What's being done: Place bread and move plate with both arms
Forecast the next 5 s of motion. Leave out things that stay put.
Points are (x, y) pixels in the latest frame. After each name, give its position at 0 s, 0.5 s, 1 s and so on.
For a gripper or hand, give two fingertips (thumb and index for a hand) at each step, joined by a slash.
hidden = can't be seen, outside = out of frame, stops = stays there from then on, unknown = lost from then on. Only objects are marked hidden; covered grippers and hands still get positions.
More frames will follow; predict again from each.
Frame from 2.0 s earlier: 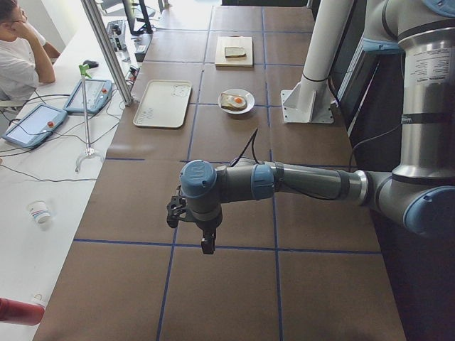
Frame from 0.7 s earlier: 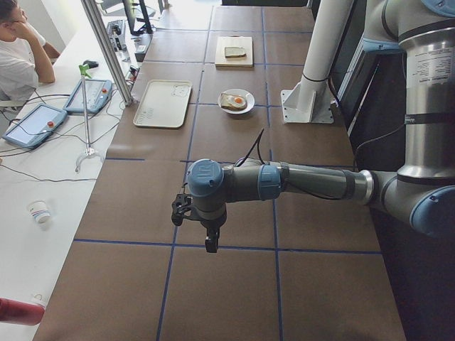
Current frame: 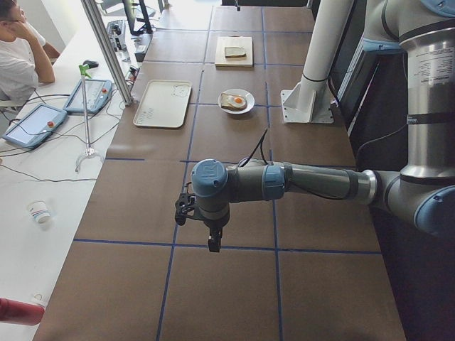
robot's left gripper: (218, 247)/(222, 220) (218, 244)/(221, 217) (217, 242)/(221, 216) (216, 241)/(220, 215) (216, 239)/(220, 213) stops
robot's right gripper: (240, 12)/(238, 8) (240, 25)/(238, 22) (237, 41)/(236, 37) (235, 48)/(236, 44) (236, 49)/(236, 46) stops

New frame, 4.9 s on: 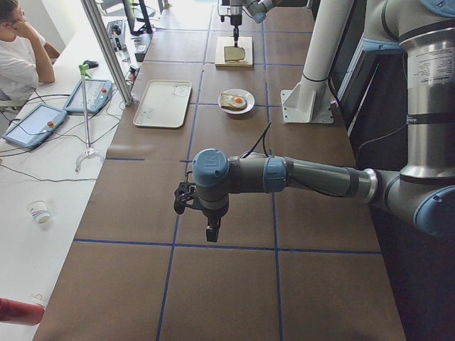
plain bread slice: (235, 54) (232, 64) (230, 74) (229, 82) (231, 88) (233, 94) (234, 98) stops
robot's left gripper: (215, 237)/(220, 211) (215, 237)/(220, 210) (215, 236)/(220, 210) (215, 235)/(220, 209) (215, 234)/(219, 208) (214, 233)/(218, 207) (213, 232)/(218, 206) (213, 232)/(218, 206) (213, 230)/(218, 204) (211, 210)/(215, 185) (215, 178)/(215, 155)
robot's right gripper: (237, 48)/(237, 48) (233, 47)/(233, 47) (229, 59)/(229, 59) (235, 83)/(235, 83) (238, 91)/(238, 91) (237, 90)/(237, 90) (238, 90)/(238, 90) (238, 91)/(238, 91) (237, 89)/(237, 89) (225, 75)/(227, 75) (216, 59)/(219, 58)

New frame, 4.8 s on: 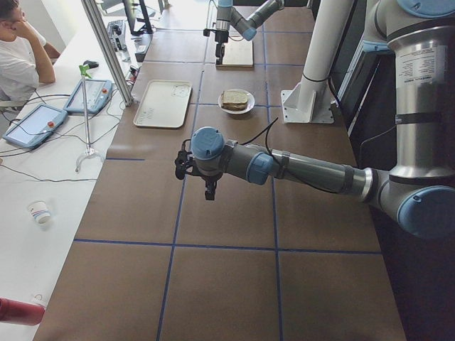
robot's left gripper: (212, 195)/(214, 172) (215, 157)/(215, 137) (221, 130)/(219, 112) (229, 116)/(226, 99) (230, 119)/(229, 103) (237, 114)/(236, 104) (238, 114)/(237, 106) (238, 116)/(237, 108) (238, 116)/(238, 109) (240, 114)/(240, 108) (240, 110)/(240, 109)
robot's right gripper: (219, 67)/(222, 66) (215, 49)/(217, 47) (215, 39)/(217, 38) (216, 36)/(218, 34) (215, 30)/(216, 26) (214, 26)/(214, 22) stops

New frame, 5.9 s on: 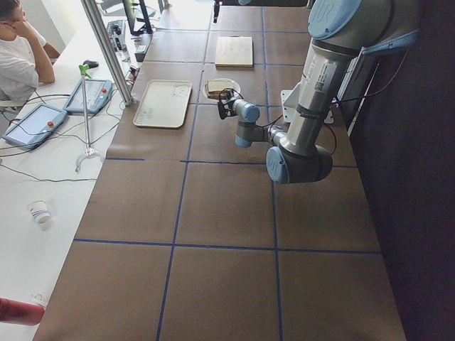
plain bread slice: (220, 87) (191, 85) (178, 89) (168, 93) (161, 95) stops
white round plate: (222, 90) (194, 89) (181, 93) (170, 97) (164, 100) stops
toast with fried egg: (220, 91) (191, 90) (178, 93) (168, 97) (161, 100) stops
human hand on the left: (11, 26)/(8, 21) (11, 26)/(8, 21) (11, 26)/(8, 21) (11, 26)/(8, 21) (11, 26)/(8, 21) (11, 26)/(8, 21) (11, 26)/(8, 21) (13, 26)/(12, 18) (16, 25)/(16, 15) stops
robot's left gripper: (227, 100)/(227, 99) (203, 96)/(202, 95) (181, 99)/(180, 99) (175, 104)/(175, 103) (176, 107)/(174, 105) (178, 109)/(173, 103) (179, 111)/(174, 104) (182, 118)/(178, 109) (181, 133)/(181, 123) (179, 173)/(185, 162) (178, 226)/(189, 207)
robot's right gripper: (216, 25)/(217, 20) (218, 24)/(218, 20) (220, 24)/(220, 19) (222, 23)/(222, 18) (222, 23)/(222, 18) (222, 23)/(222, 19) (222, 23)/(222, 19) (222, 23)/(222, 19) (222, 23)/(222, 18) (226, 17)/(225, 11) (230, 8)/(229, 3)

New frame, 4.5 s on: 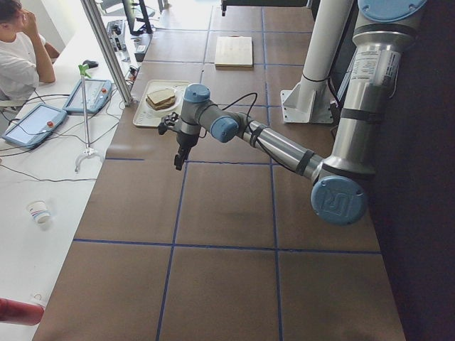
robot's left gripper: (180, 170)/(185, 160) (177, 223)/(189, 205) (199, 246)/(208, 221) (205, 250)/(212, 224) (204, 244)/(212, 219) (204, 241)/(211, 216) (205, 237)/(210, 212) (207, 236)/(212, 210) (209, 241)/(214, 216) (214, 251)/(218, 225) (215, 254)/(219, 228)
robot's right gripper: (225, 18)/(225, 12) (230, 9)/(229, 3) (232, 7)/(231, 2) (236, 8)/(234, 2) (237, 9)/(236, 4) (237, 11)/(236, 6) (237, 10)/(236, 5) (236, 8)/(235, 3) stops

